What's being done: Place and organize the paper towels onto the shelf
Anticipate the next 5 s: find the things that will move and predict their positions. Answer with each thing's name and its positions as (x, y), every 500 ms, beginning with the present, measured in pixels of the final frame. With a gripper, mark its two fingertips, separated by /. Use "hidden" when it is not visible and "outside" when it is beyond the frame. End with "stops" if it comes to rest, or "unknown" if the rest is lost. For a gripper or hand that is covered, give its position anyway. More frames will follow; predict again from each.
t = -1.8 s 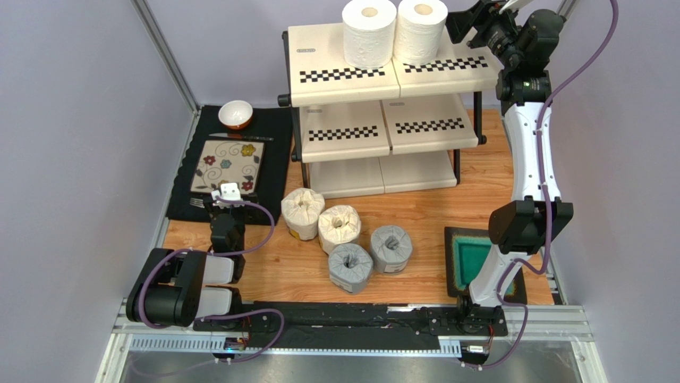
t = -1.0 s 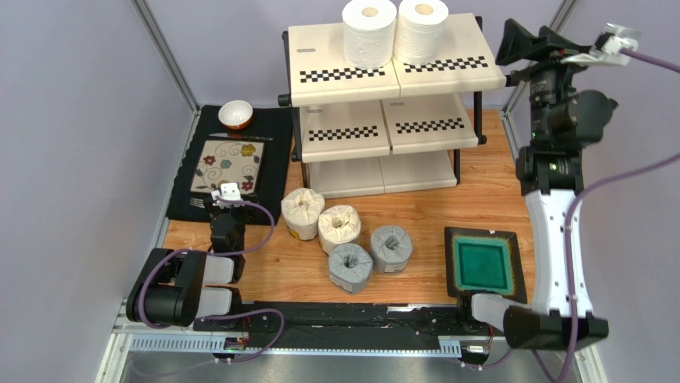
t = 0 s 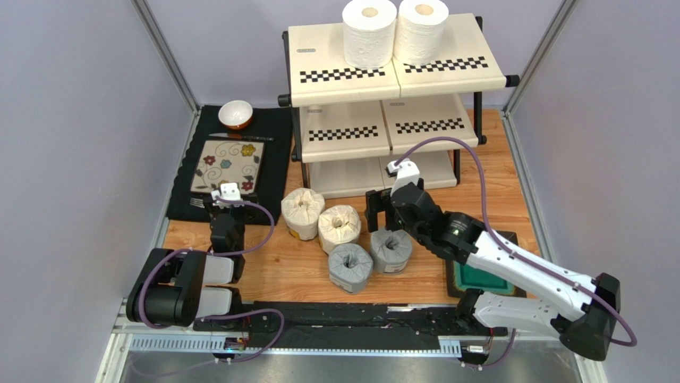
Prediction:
cream wrapped paper roll: (339, 229) (339, 229) (339, 229) (339, 230) (345, 223) (366, 189) (385, 164) (380, 146) (376, 128) (371, 123) (369, 121)
robot's right gripper: (366, 214)/(397, 204) (351, 220)/(380, 209) (344, 220)/(372, 211) (341, 224)/(367, 216) (350, 219)/(361, 217) (381, 185)/(391, 184) (397, 161)/(408, 162) (390, 142)/(401, 143) (386, 127)/(397, 128) (382, 120)/(393, 121) (377, 117)/(393, 119)

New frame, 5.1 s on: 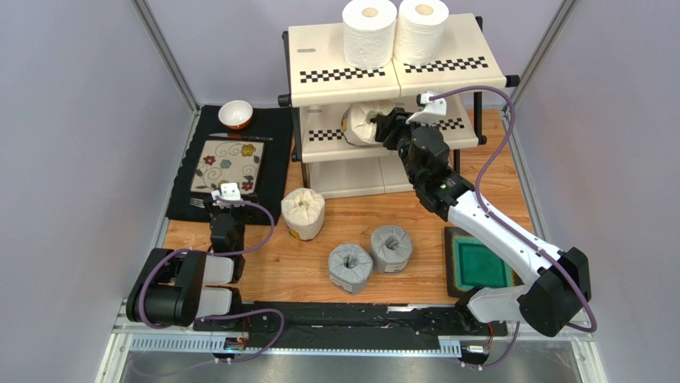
cream wrapped paper roll: (303, 214) (303, 214) (303, 214) (303, 214) (303, 214) (303, 214) (303, 214) (307, 214) (338, 203) (409, 160) (420, 140)
robot's right gripper: (380, 116)/(396, 118) (385, 114)/(403, 117) (380, 122)/(399, 123) (326, 192)/(347, 182) (306, 211)/(329, 204) (304, 202)/(328, 200) (306, 203)/(328, 202) (313, 208)/(325, 206) (332, 200)/(344, 196) (429, 155)/(443, 159) (430, 133)/(443, 137)

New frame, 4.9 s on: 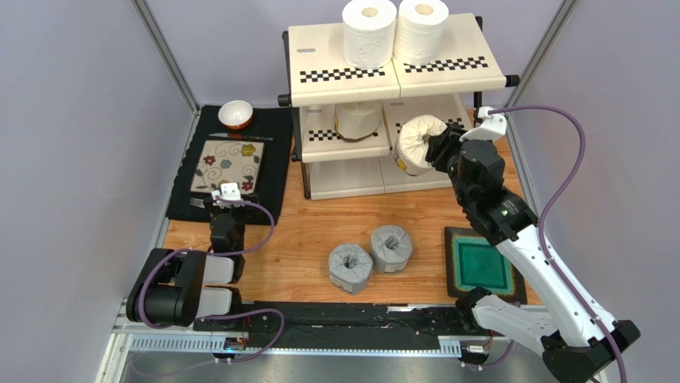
cream wrapped paper roll: (421, 145) (418, 125) (412, 113) (407, 112) stops
gray wrapped paper roll: (391, 249) (391, 249) (391, 249) (391, 249) (391, 249) (391, 249) (391, 249) (391, 249) (391, 249) (387, 221) (379, 193)
robot's right gripper: (432, 138)/(445, 142) (428, 117)/(441, 121) (425, 100)/(437, 105) (418, 102)/(431, 106) (414, 102)/(433, 109) (429, 122)/(449, 126) (397, 221)/(422, 224) (396, 238)/(418, 241) (393, 242)/(410, 244) (399, 223)/(410, 225) (385, 190)/(396, 192)

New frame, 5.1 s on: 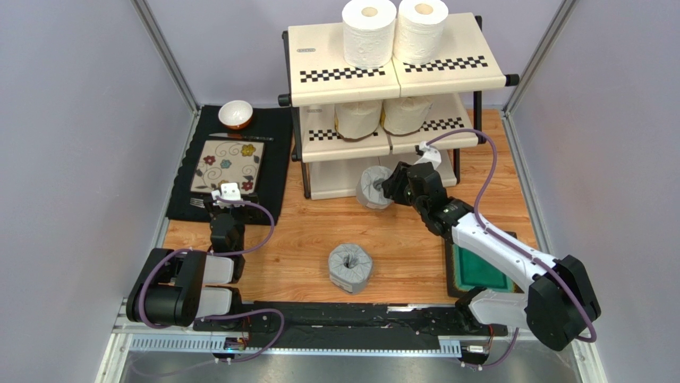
gray wrapped paper roll: (376, 187) (372, 175) (372, 174) (371, 171) (370, 170) (364, 166) stops
robot's right gripper: (384, 184)/(395, 186) (379, 171)/(389, 174) (381, 170)/(390, 173) (381, 166)/(391, 170) (380, 163)/(391, 167) (383, 161)/(400, 167) (360, 212)/(382, 210) (354, 252)/(376, 244) (353, 254)/(373, 243) (347, 273)/(365, 261) (351, 264)/(364, 256)

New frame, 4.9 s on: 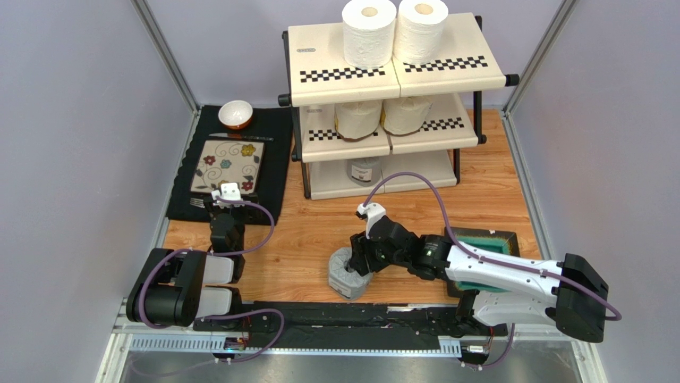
gray wrapped paper roll: (350, 272) (350, 272) (366, 256) (410, 209) (415, 183) (409, 168) (404, 164) stops
robot's right gripper: (351, 265)/(365, 256) (349, 266)/(365, 257) (364, 249)/(372, 245) (420, 206)/(429, 208) (423, 181)/(431, 185) (416, 166)/(424, 169) (410, 161)/(418, 164) (408, 164)/(416, 167) (402, 159)/(418, 165) stops

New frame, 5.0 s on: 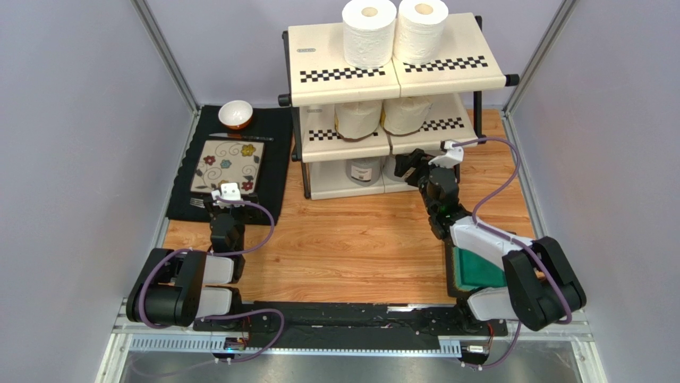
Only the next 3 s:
robot's right gripper: (398, 155)/(418, 161) (423, 161)/(441, 172) (426, 163)/(442, 176) (416, 162)/(432, 173) (416, 161)/(431, 173) (430, 175)/(447, 184) (425, 214)/(444, 219)

